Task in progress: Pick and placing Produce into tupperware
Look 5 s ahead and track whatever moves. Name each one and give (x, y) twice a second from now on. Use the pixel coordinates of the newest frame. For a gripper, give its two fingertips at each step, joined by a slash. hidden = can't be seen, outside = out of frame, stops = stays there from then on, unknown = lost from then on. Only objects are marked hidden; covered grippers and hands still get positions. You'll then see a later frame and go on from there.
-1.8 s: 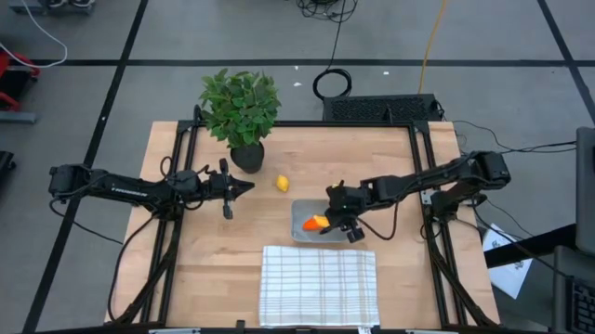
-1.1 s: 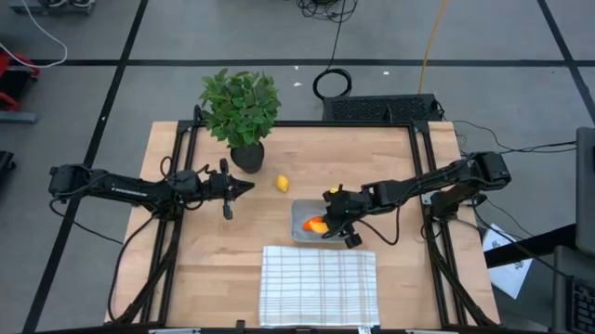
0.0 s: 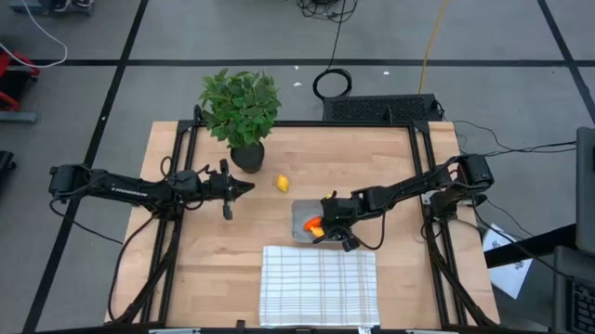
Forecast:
robot's right gripper: (328, 237)/(324, 229) (328, 237)/(324, 228) (328, 235)/(324, 226) (325, 225)/(324, 223) (324, 213)/(324, 213) (347, 196)/(347, 196) (358, 205)/(358, 205) (359, 205)/(359, 205) (365, 204)/(365, 204) stops

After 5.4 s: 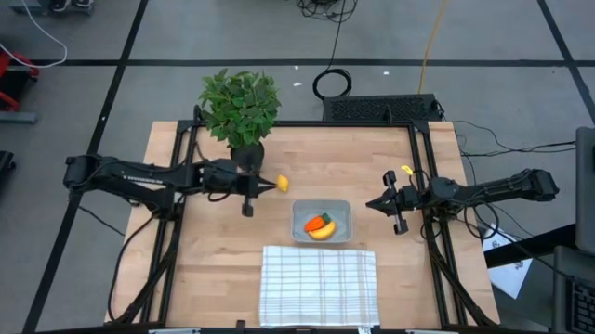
robot's left gripper: (277, 185)/(277, 187) (287, 187)/(286, 188) (291, 183)/(290, 185) (292, 183)/(291, 184) (292, 183)/(285, 191) (294, 181)/(280, 192) (290, 180)/(275, 187) (291, 180)/(276, 188) (293, 179)/(278, 187) (295, 179)/(282, 188) (296, 174)/(283, 185)

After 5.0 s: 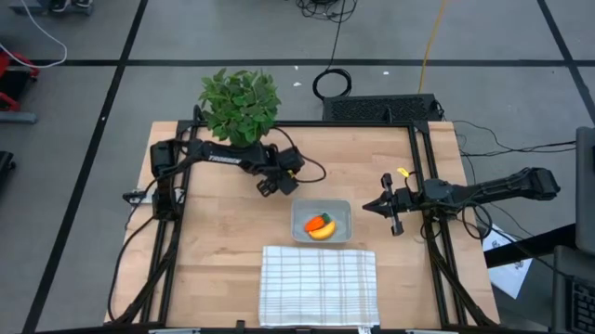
yellow lemon: (288, 175) (287, 173) (287, 175) (291, 181) (301, 191) (311, 202) (320, 207) (325, 211) (322, 217) (318, 217) (314, 218)
robot's left gripper: (296, 174)/(283, 185) (296, 174)/(284, 184) (294, 176)/(286, 183) (296, 175)/(287, 182) (305, 170)/(297, 179) (318, 189)/(312, 202) (321, 206)/(315, 219) (328, 202)/(326, 215) (323, 209)/(320, 222) (318, 212)/(311, 223) (316, 211)/(311, 223)

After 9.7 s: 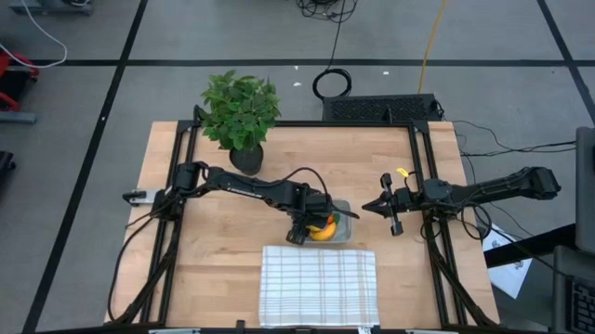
robot's left gripper: (314, 217)/(309, 230) (317, 213)/(312, 225) (300, 222)/(300, 222) (301, 217)/(301, 217) (290, 196)/(290, 196) (262, 182)/(262, 182) (244, 201)/(244, 201) (231, 206)/(231, 206) stops
robot's right gripper: (363, 207)/(363, 207) (363, 207)/(363, 207) (363, 208)/(363, 208) (363, 208)/(363, 208) (363, 208)/(363, 208) (366, 203)/(366, 203) (369, 202)/(369, 202) (375, 205)/(375, 205) stops

